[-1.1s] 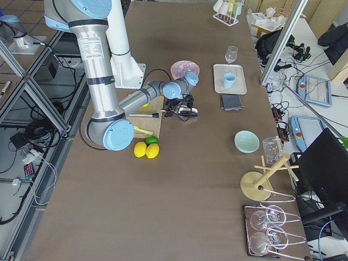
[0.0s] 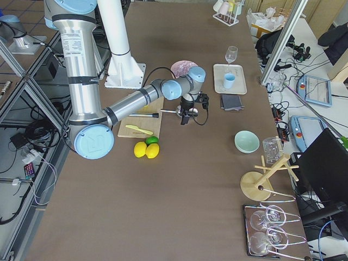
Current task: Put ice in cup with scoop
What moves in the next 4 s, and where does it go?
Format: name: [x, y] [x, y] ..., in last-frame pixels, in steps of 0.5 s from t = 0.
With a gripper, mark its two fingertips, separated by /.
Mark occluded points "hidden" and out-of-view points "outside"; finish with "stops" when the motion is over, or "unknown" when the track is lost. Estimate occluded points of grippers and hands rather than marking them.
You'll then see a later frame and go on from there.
robot's right gripper: [181, 112]/[182, 124] [184, 141]/[187, 155] [182, 162]/[185, 179] [174, 167]/[174, 187] [174, 173]/[173, 192] stops

